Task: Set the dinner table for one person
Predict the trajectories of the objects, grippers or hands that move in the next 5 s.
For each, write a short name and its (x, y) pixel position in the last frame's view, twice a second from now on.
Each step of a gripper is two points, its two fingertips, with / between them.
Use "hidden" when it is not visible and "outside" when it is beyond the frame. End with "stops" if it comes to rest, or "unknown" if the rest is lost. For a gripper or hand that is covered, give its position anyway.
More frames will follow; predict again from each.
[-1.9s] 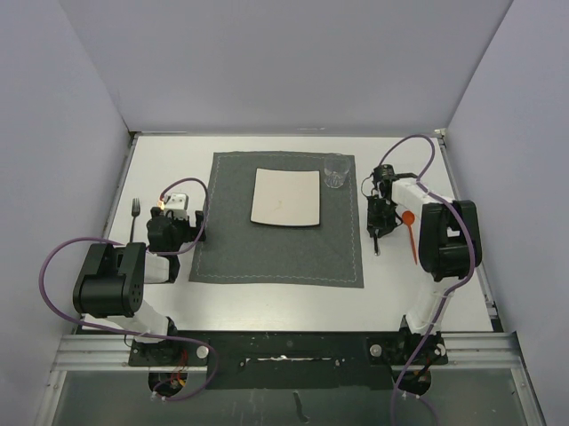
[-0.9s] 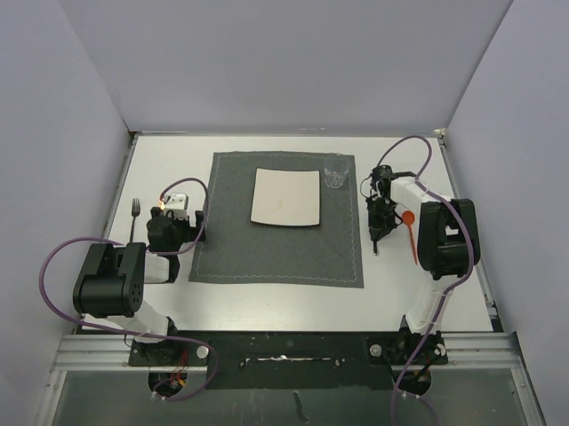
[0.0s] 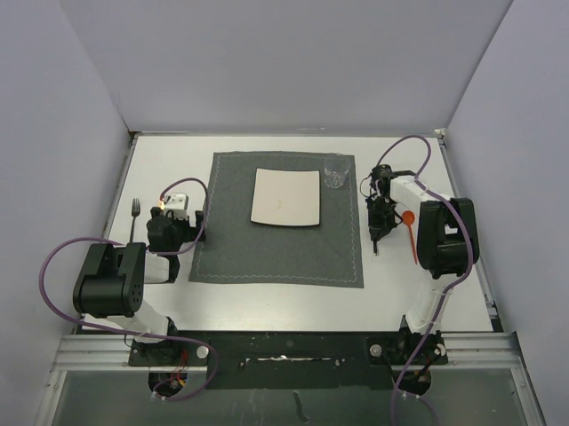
robot's right gripper: (373, 239)/(376, 239) (373, 240)/(376, 240) (375, 239)/(378, 239) (374, 237)/(377, 237) (370, 235)/(373, 235) (365, 230)/(367, 230) (364, 232)/(366, 232) (369, 226)/(376, 226) (368, 229)/(375, 229) (371, 231)/(378, 230) (375, 231)/(382, 231)

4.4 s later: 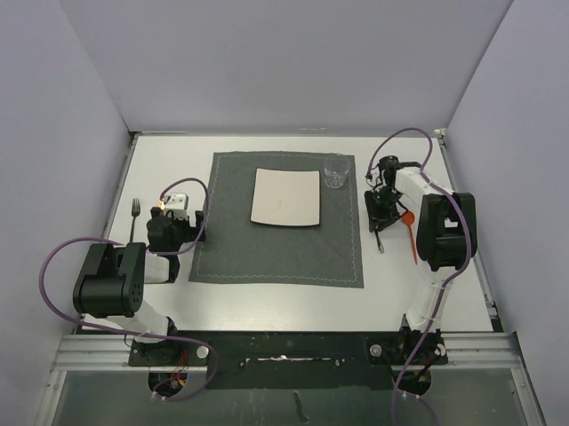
robot's right gripper: (371, 230)/(378, 230) (374, 231)/(381, 231) (376, 235)/(383, 235) (369, 232)/(377, 232) (372, 240)/(380, 240) (375, 241)/(383, 241) (370, 240)/(378, 240) (373, 242)/(381, 242) (372, 241)/(380, 242) stops

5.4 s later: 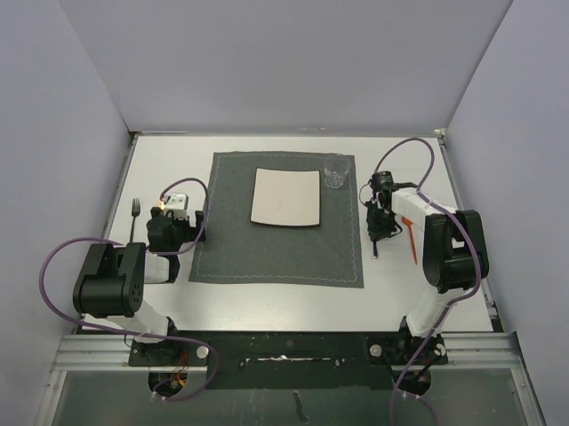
robot's right gripper: (373, 239)/(376, 239) (372, 236)/(375, 236) (371, 238)/(373, 238) (369, 234)/(372, 234) (366, 234)/(369, 235) (362, 229)/(364, 229) (362, 231)/(369, 231) (366, 234)/(372, 234) stops

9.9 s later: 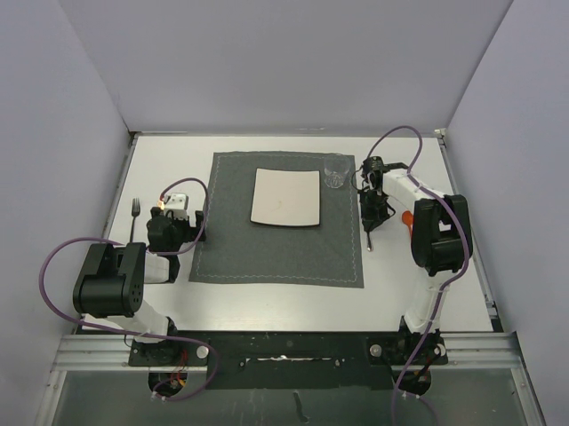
silver table knife: (367, 225) (367, 224) (364, 220) (354, 220) (344, 219) stops
robot's right gripper: (367, 230)/(370, 230) (367, 229)/(370, 229) (363, 225)/(366, 225) (354, 225)/(356, 225) (346, 225)/(348, 225) (342, 221)/(343, 221) (344, 225)/(348, 225) (344, 226)/(350, 225) (343, 227)/(349, 226) stops

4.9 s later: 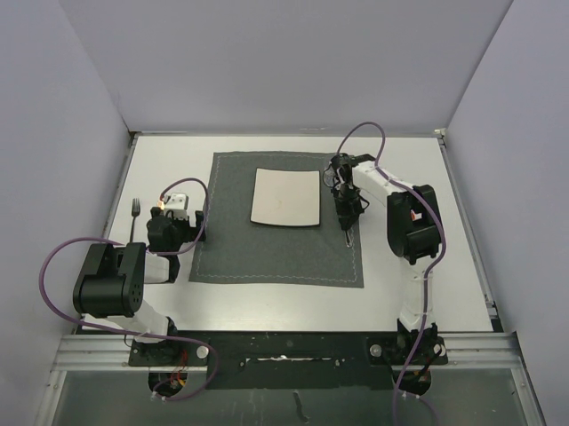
robot's right gripper: (344, 228)/(346, 228) (341, 225)/(343, 225) (339, 225)/(341, 225) (338, 226)/(340, 226) (335, 225)/(338, 225) (333, 228)/(336, 228) (333, 228)/(335, 228) (331, 227)/(337, 227) (334, 216)/(343, 217) (360, 205)/(376, 205) (396, 206)/(413, 207)

